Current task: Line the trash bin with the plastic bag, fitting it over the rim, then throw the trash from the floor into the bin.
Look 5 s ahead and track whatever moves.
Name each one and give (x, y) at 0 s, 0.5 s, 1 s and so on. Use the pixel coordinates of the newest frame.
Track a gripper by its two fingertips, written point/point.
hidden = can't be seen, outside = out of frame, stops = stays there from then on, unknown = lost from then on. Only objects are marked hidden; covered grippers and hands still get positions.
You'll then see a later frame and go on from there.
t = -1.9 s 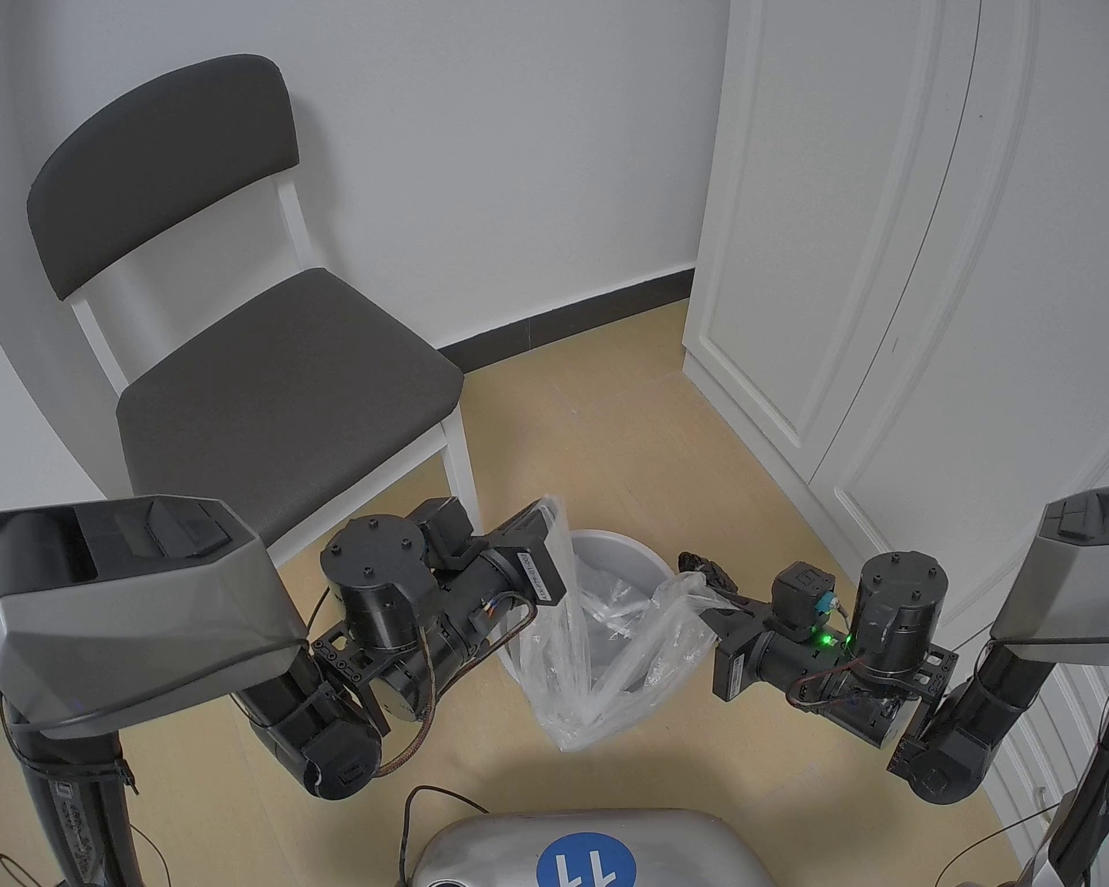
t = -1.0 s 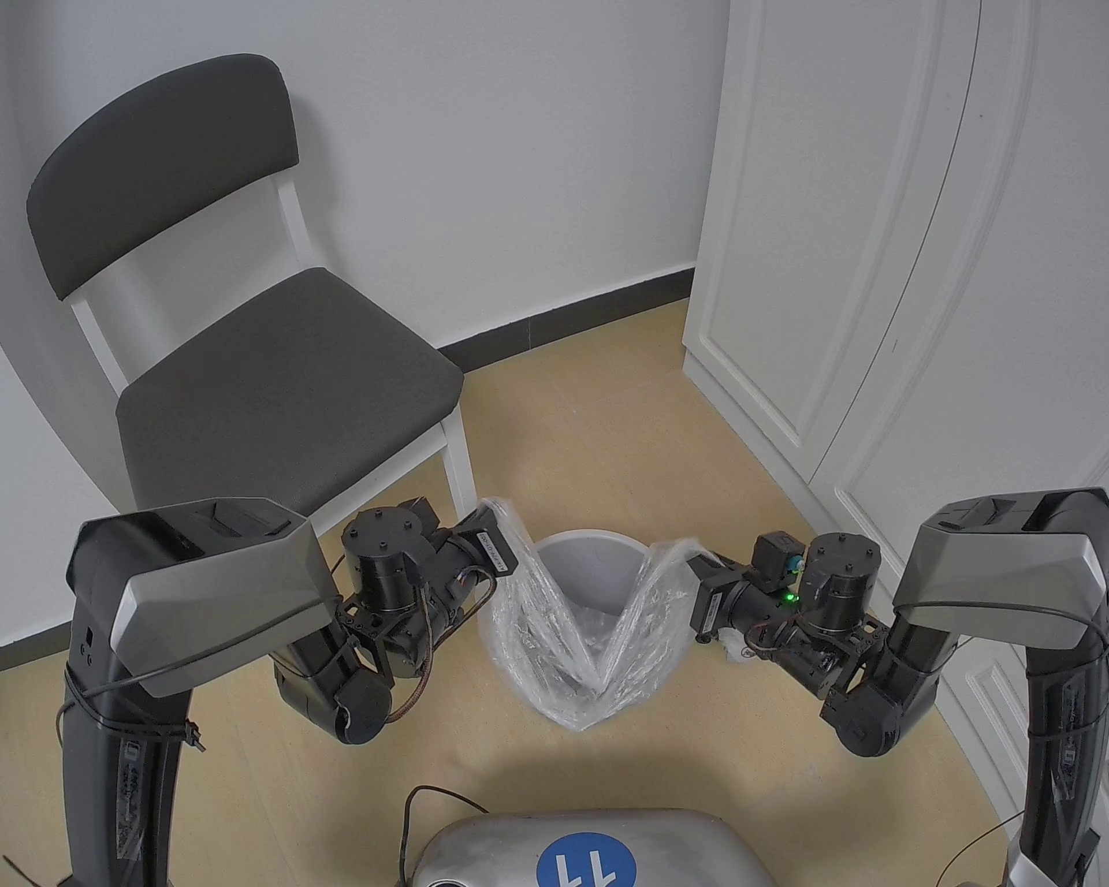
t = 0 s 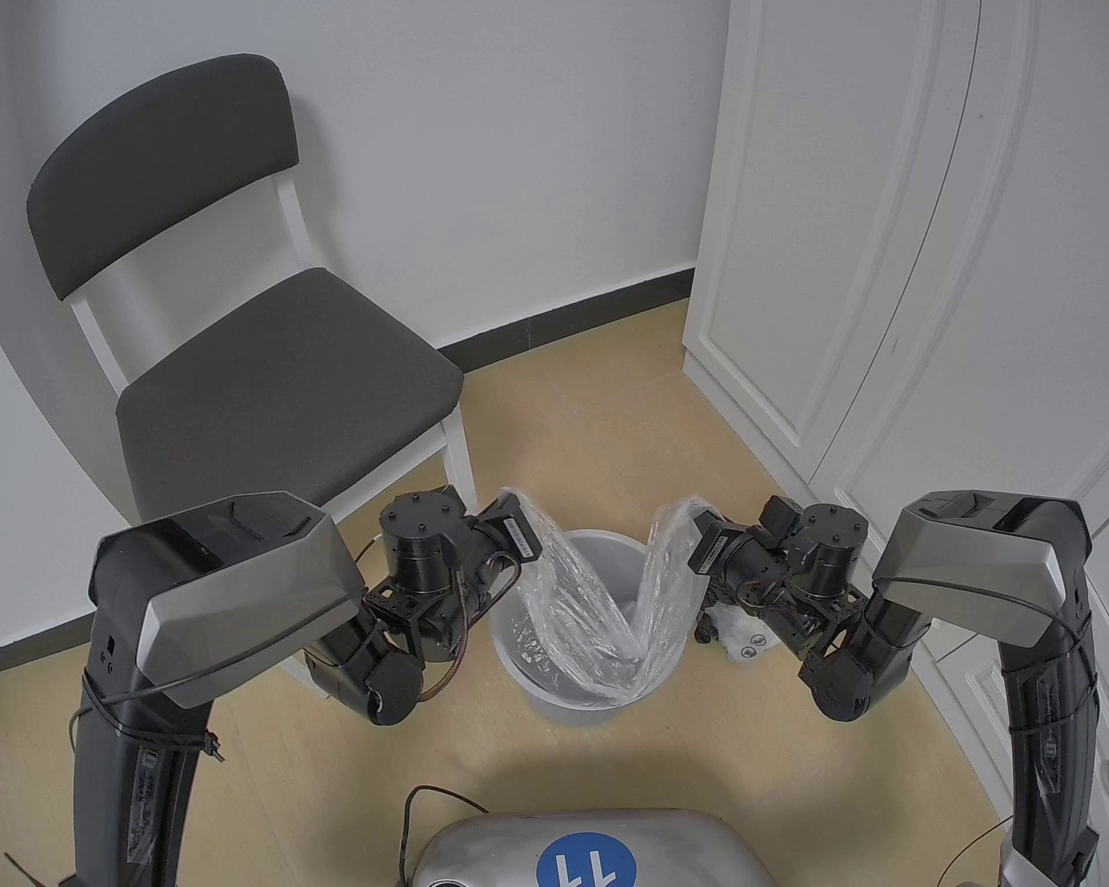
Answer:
clear plastic bag: (598, 610) (590, 624) (584, 632) (586, 601) (586, 603) (586, 623) (597, 635) (595, 643) (596, 651) stops
robot's left gripper: (511, 499)/(515, 497) (564, 493)/(569, 492) (560, 494)/(564, 493) (534, 473)/(538, 472) (531, 474)/(535, 473) (531, 510)/(535, 509) (499, 554)/(504, 554) (435, 574)/(439, 575) (421, 584)/(426, 586) (402, 608)/(407, 611) (391, 615)/(395, 618)
robot's right gripper: (692, 506)/(696, 506) (608, 535)/(611, 535) (589, 547)/(592, 547) (623, 503)/(627, 504) (624, 506)/(627, 506) (630, 539)/(634, 539) (688, 579)/(691, 579) (730, 601)/(733, 599) (753, 635)/(756, 632) (763, 648)/(766, 645) (767, 653)/(769, 650)

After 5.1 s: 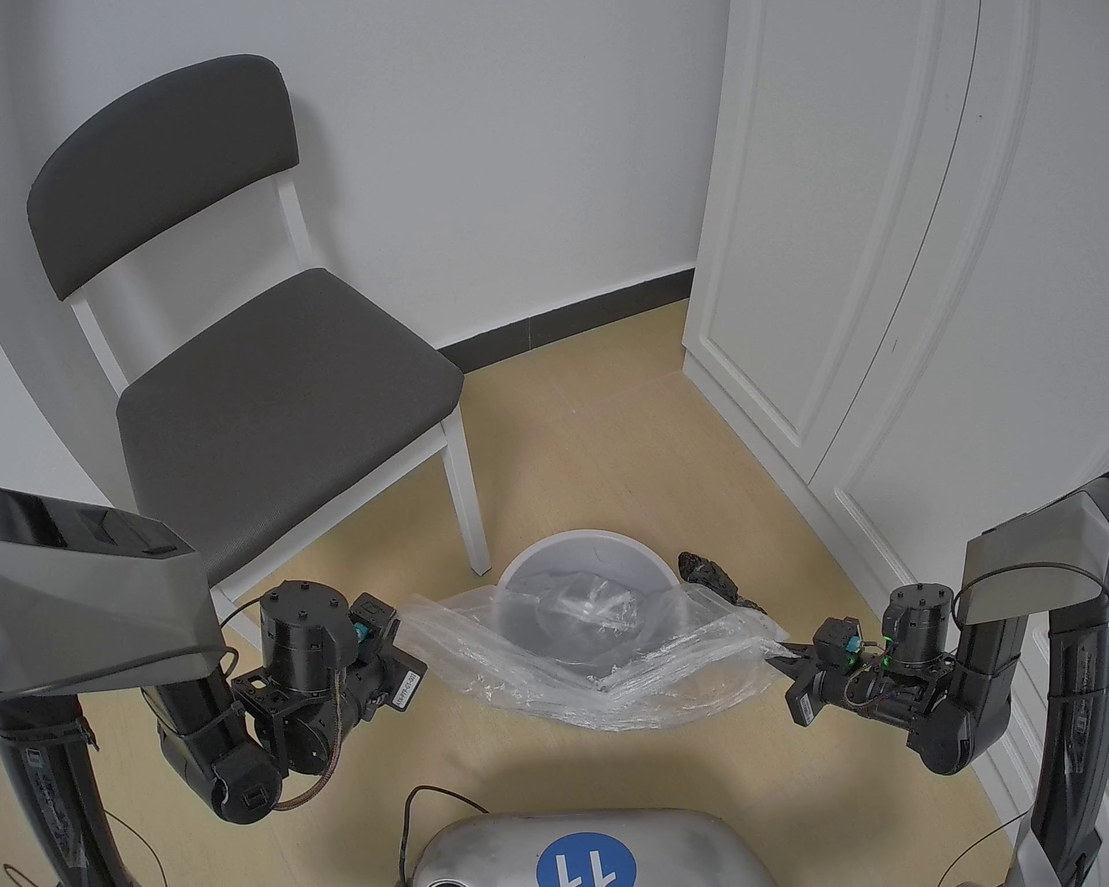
robot's left gripper: (389, 614)/(394, 617) (379, 625)/(384, 628) (371, 638)/(375, 641) (382, 662)/(387, 665) (430, 596)/(435, 598) (419, 590)/(424, 592) (414, 656)/(418, 659) (418, 681)/(422, 684) (422, 655)/(426, 657) (413, 647)/(417, 649) (425, 608)/(429, 610)
robot's right gripper: (767, 653)/(769, 650) (761, 673)/(764, 669) (762, 680)/(764, 677) (755, 687)/(757, 683) (743, 643)/(746, 641) (742, 645)/(745, 643) (749, 663)/(752, 661) (753, 672)/(756, 669) (759, 646)/(762, 643) stops

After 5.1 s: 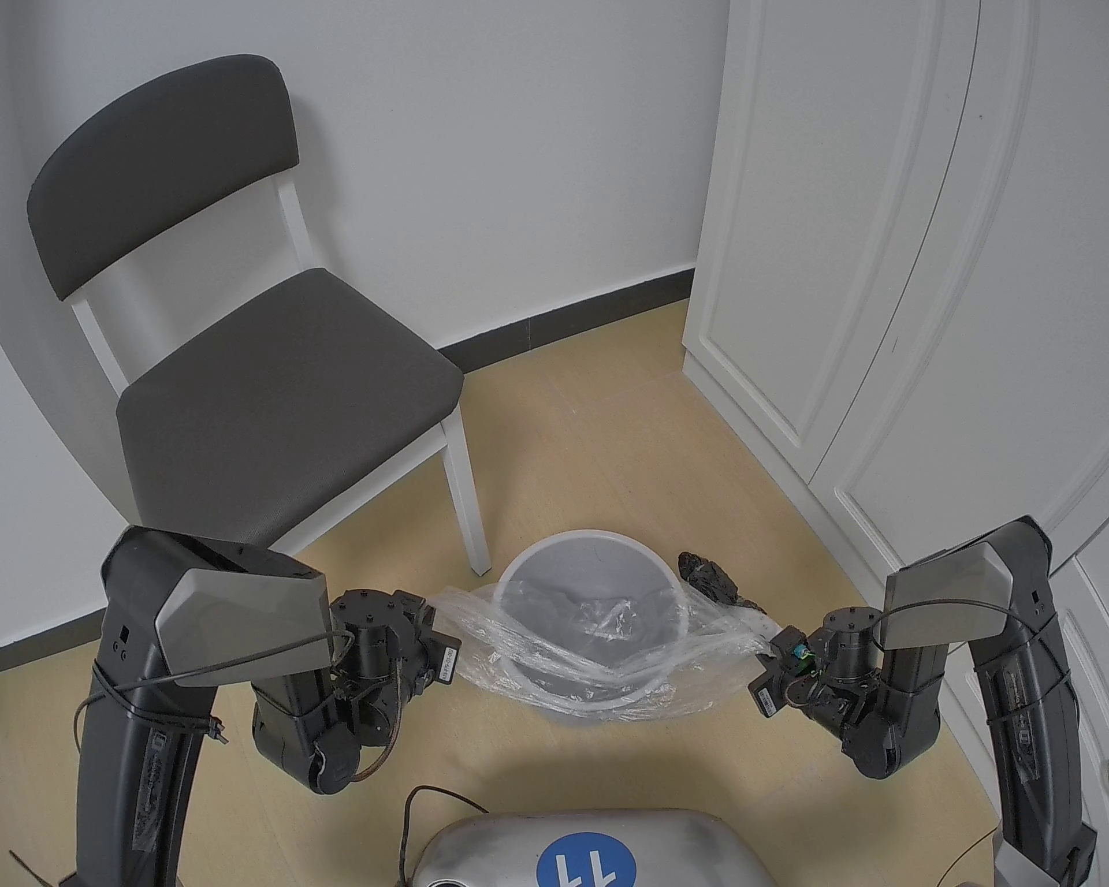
clear plastic bag: (596, 653) (597, 655) (598, 657) (598, 658) (597, 658) (594, 658) (594, 658) (593, 658) (592, 653) (586, 628) (581, 604)
robot's left gripper: (425, 607)/(429, 608) (427, 609)/(431, 610) (429, 611)/(434, 613) (434, 613)/(438, 614) (420, 613)/(459, 627) (391, 613)/(469, 646) (380, 611)/(460, 647) (382, 611)/(462, 647) (382, 610)/(461, 647) (375, 595)/(457, 631) (378, 585)/(461, 618)
robot's right gripper: (759, 650)/(762, 647) (728, 679)/(782, 632) (742, 706)/(774, 648) (754, 679)/(796, 630) (663, 686)/(726, 622) (586, 708)/(645, 629) (596, 710)/(653, 636) (604, 709)/(658, 643) (633, 664)/(636, 661) (641, 548)/(645, 546) (613, 471)/(617, 470)

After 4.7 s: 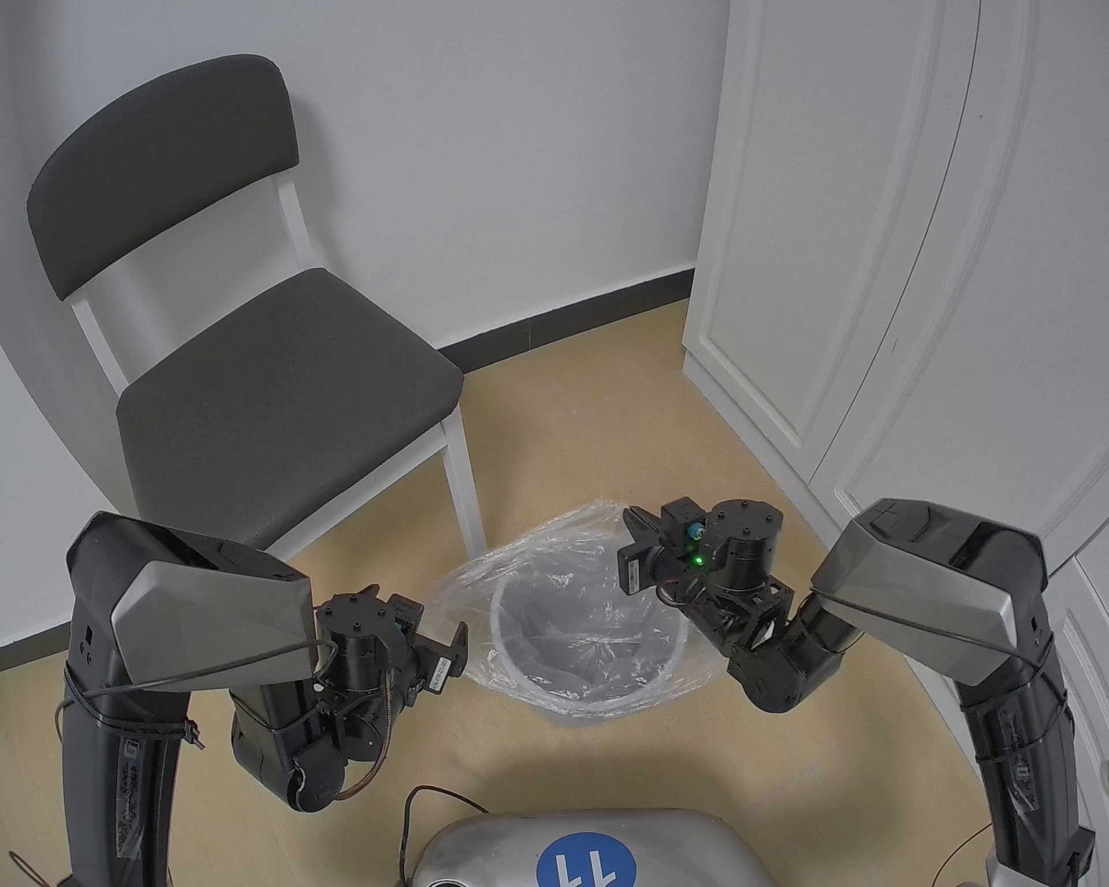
clear plastic bag: (584, 619) (580, 599) stops
robot's left gripper: (377, 591)/(459, 626) (380, 584)/(463, 617) (386, 584)/(470, 618) (390, 585)/(474, 619) (405, 584)/(491, 615) (437, 600)/(524, 624) (430, 604)/(516, 604) (422, 581)/(504, 575) (399, 568)/(478, 557) (397, 563)/(473, 549) (398, 562)/(473, 547)
robot's right gripper: (628, 514)/(631, 513) (610, 445)/(614, 444) (611, 455)/(615, 454) (579, 455)/(656, 450) (594, 536)/(669, 511) (691, 554)/(758, 535) (685, 553)/(750, 541) (674, 546)/(737, 541) (672, 529)/(734, 530) (667, 523)/(726, 528) (662, 514)/(720, 525)

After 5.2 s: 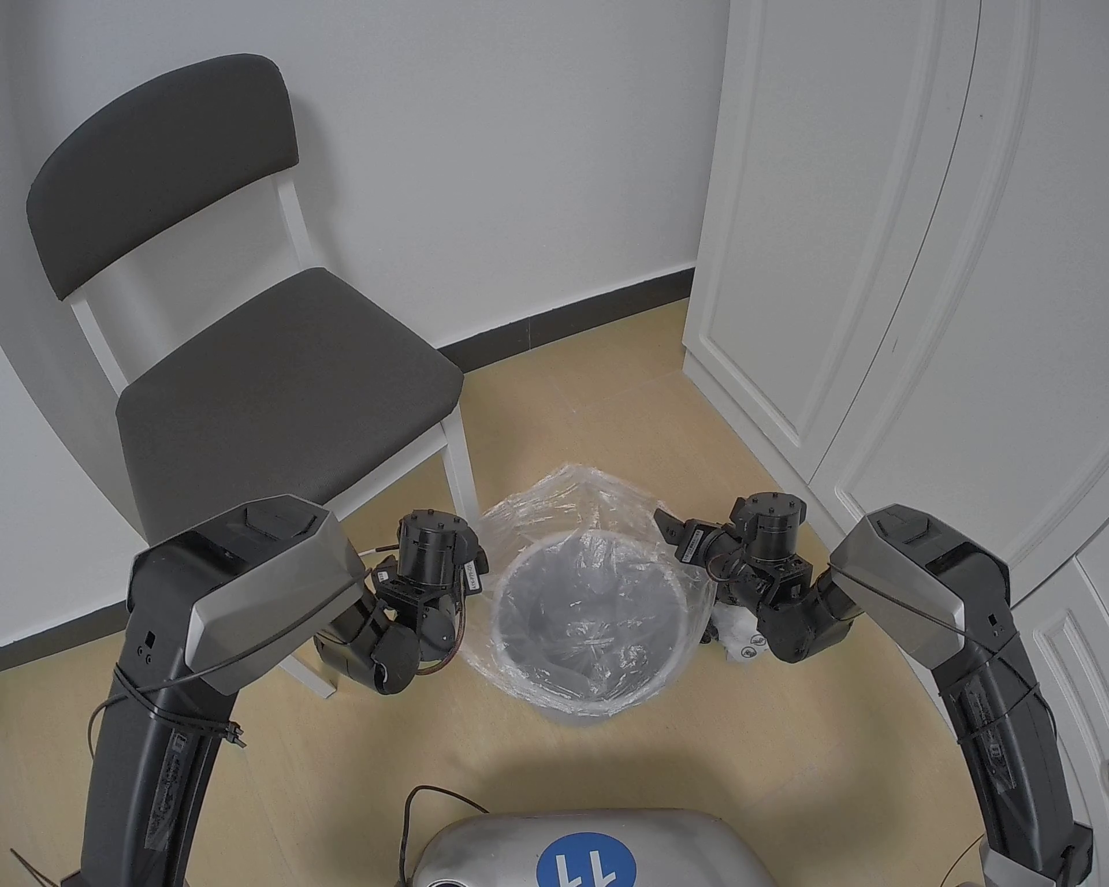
clear plastic bag: (586, 598) (584, 608) (584, 623) (583, 630) stops
robot's left gripper: (393, 560)/(467, 545) (388, 566)/(460, 551) (391, 587)/(463, 576) (385, 600)/(457, 592) (378, 587)/(453, 581) (368, 569)/(450, 566) (363, 562)/(449, 561) (358, 545)/(448, 553) (334, 558)/(430, 560) (337, 584)/(435, 582) (340, 615)/(428, 613)
robot's right gripper: (660, 513)/(716, 526) (655, 531)/(711, 543) (660, 540)/(716, 551) (673, 557)/(730, 566) (676, 546)/(735, 555) (683, 530)/(747, 533) (691, 522)/(756, 522) (693, 526)/(758, 524) (700, 533)/(767, 528) (708, 532)/(775, 525) (703, 586)/(768, 578)

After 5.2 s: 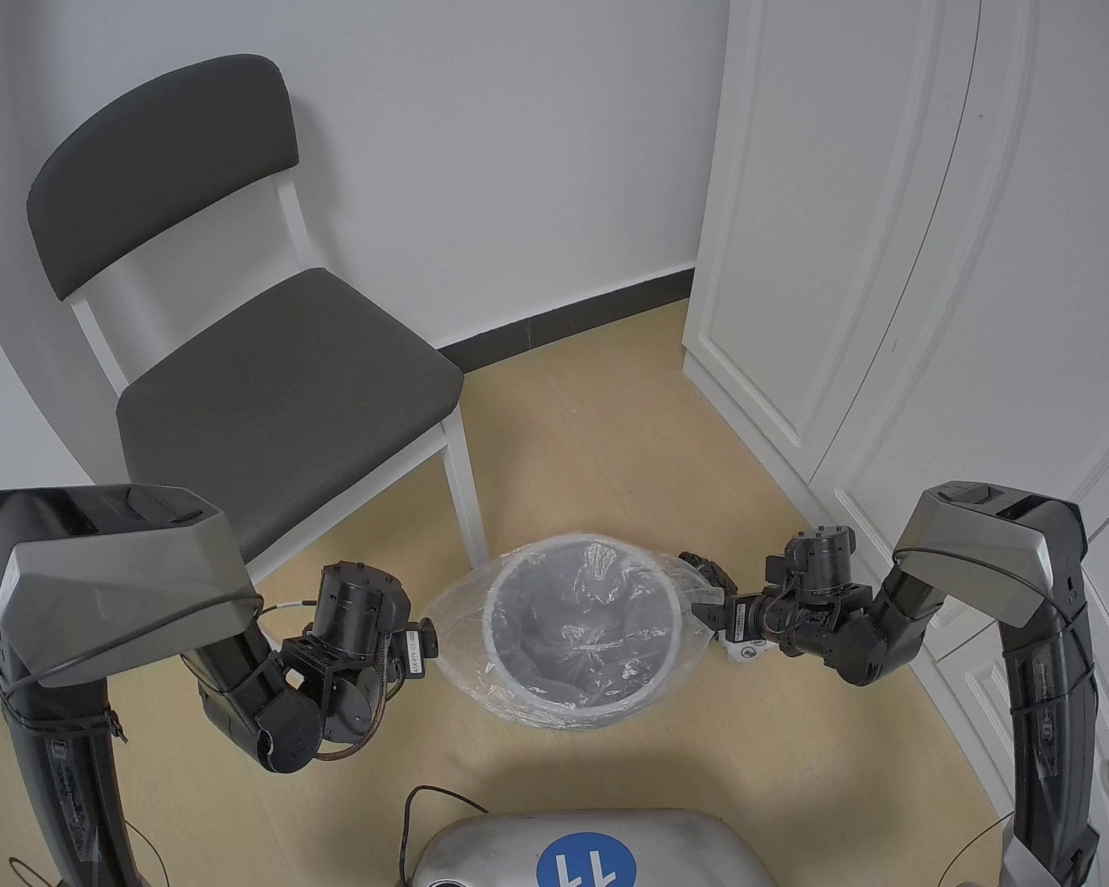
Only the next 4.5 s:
robot's left gripper: (337, 624)/(424, 623) (342, 632)/(427, 632) (366, 649)/(449, 660) (399, 649)/(483, 663) (395, 639)/(474, 650) (395, 615)/(469, 623) (383, 606)/(454, 613) (380, 609)/(452, 618) (367, 600)/(440, 609) (381, 589)/(462, 605)
robot's right gripper: (697, 606)/(759, 598) (674, 587)/(733, 581) (668, 580)/(725, 577) (669, 596)/(723, 590) (673, 580)/(728, 575) (680, 564)/(735, 560) (681, 566)/(736, 561) (675, 581)/(729, 576) (671, 584)/(726, 581) (671, 591)/(726, 589)

